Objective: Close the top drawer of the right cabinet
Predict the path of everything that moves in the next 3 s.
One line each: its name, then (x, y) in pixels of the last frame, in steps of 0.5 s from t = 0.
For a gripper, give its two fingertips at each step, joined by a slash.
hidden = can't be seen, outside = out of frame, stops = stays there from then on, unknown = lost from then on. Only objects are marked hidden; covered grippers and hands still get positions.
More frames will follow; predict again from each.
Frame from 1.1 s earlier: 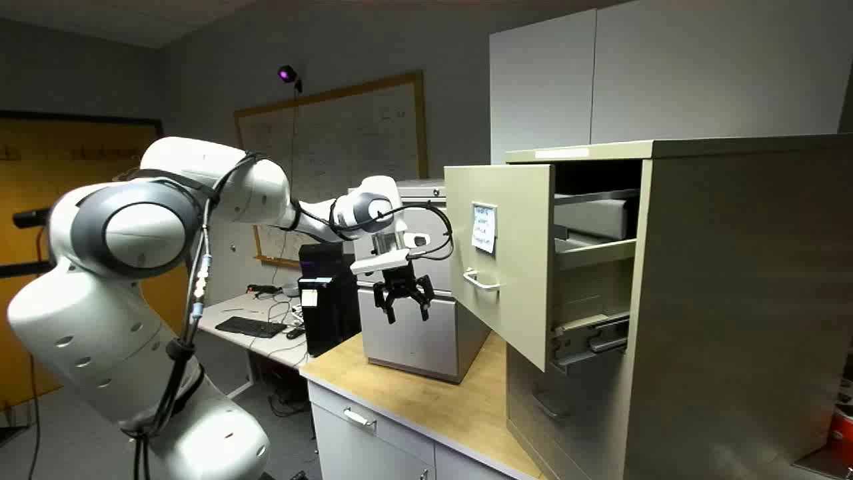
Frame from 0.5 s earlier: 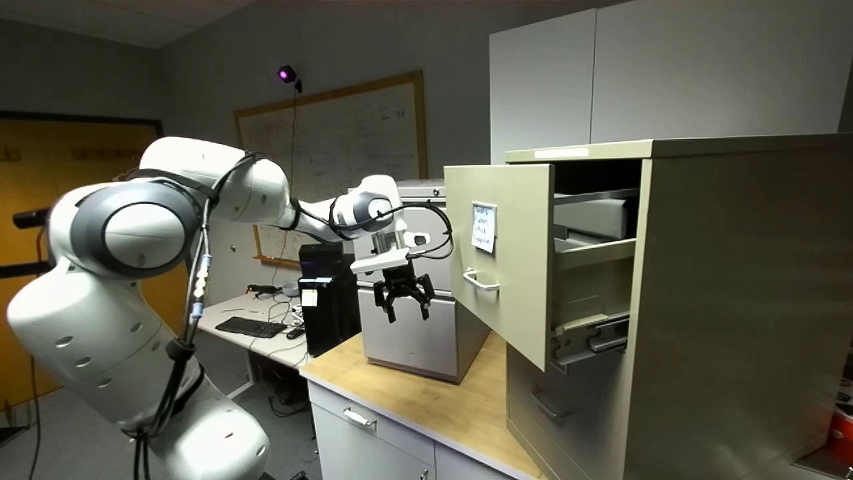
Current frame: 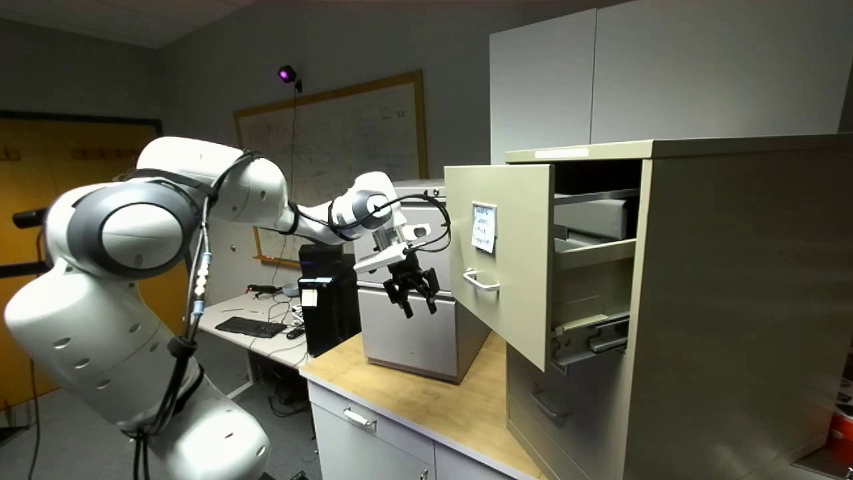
beige file cabinet drawer with paper label: (533, 260) (533, 260) (535, 260) (542, 258) (554, 255) (566, 251) (576, 248)
gripper: (434, 312)/(412, 316) (441, 289)/(437, 291) (460, 272)/(460, 272) (469, 271)/(469, 271) (492, 267)/(492, 267) (506, 264)/(506, 264) (521, 261)/(521, 261)

